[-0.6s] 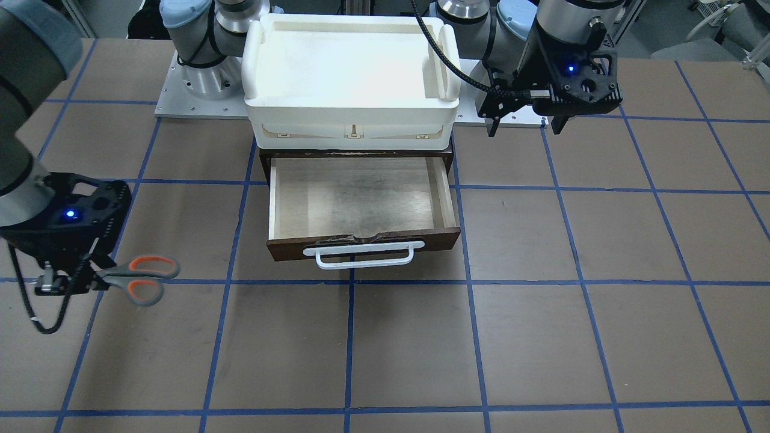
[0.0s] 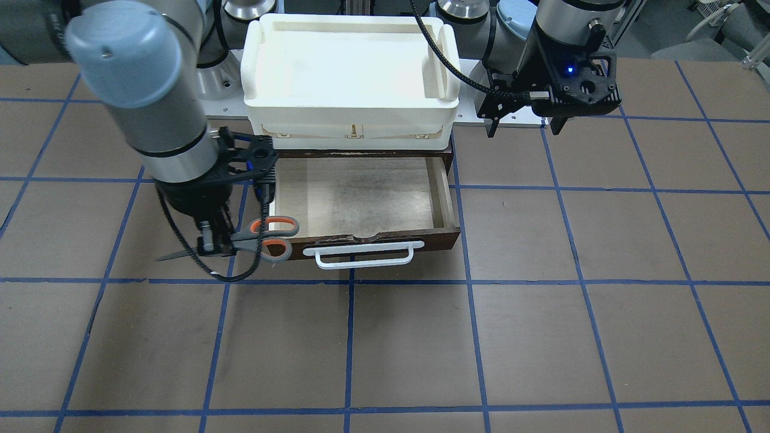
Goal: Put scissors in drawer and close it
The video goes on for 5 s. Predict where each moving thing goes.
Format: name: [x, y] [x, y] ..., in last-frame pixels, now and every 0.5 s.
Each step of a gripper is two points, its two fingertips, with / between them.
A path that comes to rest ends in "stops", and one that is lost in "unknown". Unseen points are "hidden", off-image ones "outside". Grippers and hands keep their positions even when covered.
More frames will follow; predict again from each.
orange and grey scissors: [242, 244] [291, 231] [341, 217] [366, 209] [368, 205] [369, 201] [370, 205] [370, 211] stops
robot's left gripper: [552, 128]/[492, 131] [554, 127]/[493, 130] [554, 126]/[494, 130] [554, 126]/[494, 130] [554, 126]/[494, 130] [554, 126]/[494, 130] [554, 126]/[493, 130] [553, 126]/[493, 130] [537, 160]/[478, 166] [460, 218]/[403, 228] [415, 265]/[362, 276]
robot's right gripper: [229, 236]/[229, 252] [308, 212]/[312, 226] [345, 205]/[351, 218] [359, 202]/[365, 215] [359, 194]/[362, 207] [360, 190]/[362, 204] [362, 189]/[365, 204] [362, 172]/[364, 216] [361, 166]/[328, 204] [288, 184]/[228, 203] [231, 189]/[165, 199]

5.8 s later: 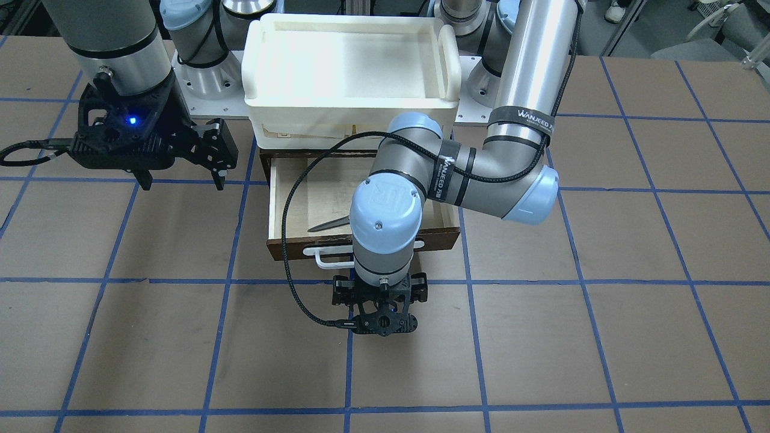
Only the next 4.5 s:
orange and grey scissors: [371, 216] [370, 206] [369, 195] hidden hidden hidden hidden hidden hidden hidden
wooden drawer with white handle: [362, 209] [361, 199] [360, 189] [360, 180] [359, 173] [358, 168] stops
robot's left gripper: [406, 299]/[356, 302] [401, 289]/[354, 291] [390, 245]/[342, 248] [388, 220]/[341, 221] [389, 203]/[343, 204] [391, 184]/[345, 186] [398, 204]/[349, 205] [454, 172]/[397, 171] [514, 137]/[457, 139] [549, 148]/[490, 152]
robot's right gripper: [219, 185]/[152, 185] [220, 175]/[153, 175] [229, 168]/[164, 170] [230, 167]/[165, 169] [229, 167]/[164, 169] [228, 167]/[163, 169] [221, 169]/[155, 169] stops

